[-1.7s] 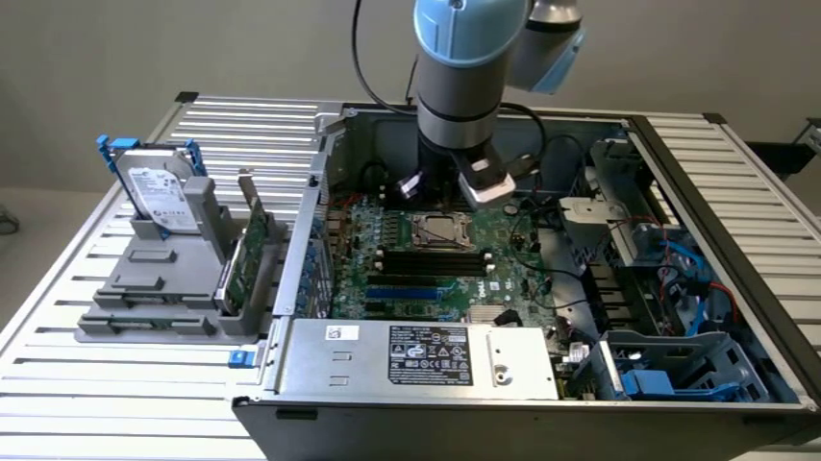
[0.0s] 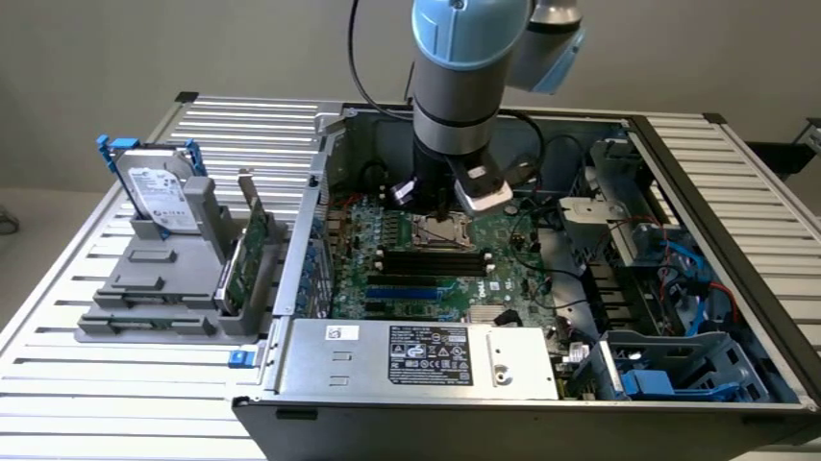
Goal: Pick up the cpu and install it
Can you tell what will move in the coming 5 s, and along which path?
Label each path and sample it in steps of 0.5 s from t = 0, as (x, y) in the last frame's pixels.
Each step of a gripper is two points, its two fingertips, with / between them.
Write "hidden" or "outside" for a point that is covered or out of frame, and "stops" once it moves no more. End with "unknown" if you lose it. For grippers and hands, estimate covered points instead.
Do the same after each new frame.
gripper: (440, 216)/(441, 216) (439, 219)/(440, 219) (438, 224)/(438, 224) (433, 228)/(434, 228) (425, 231)/(425, 231) stops

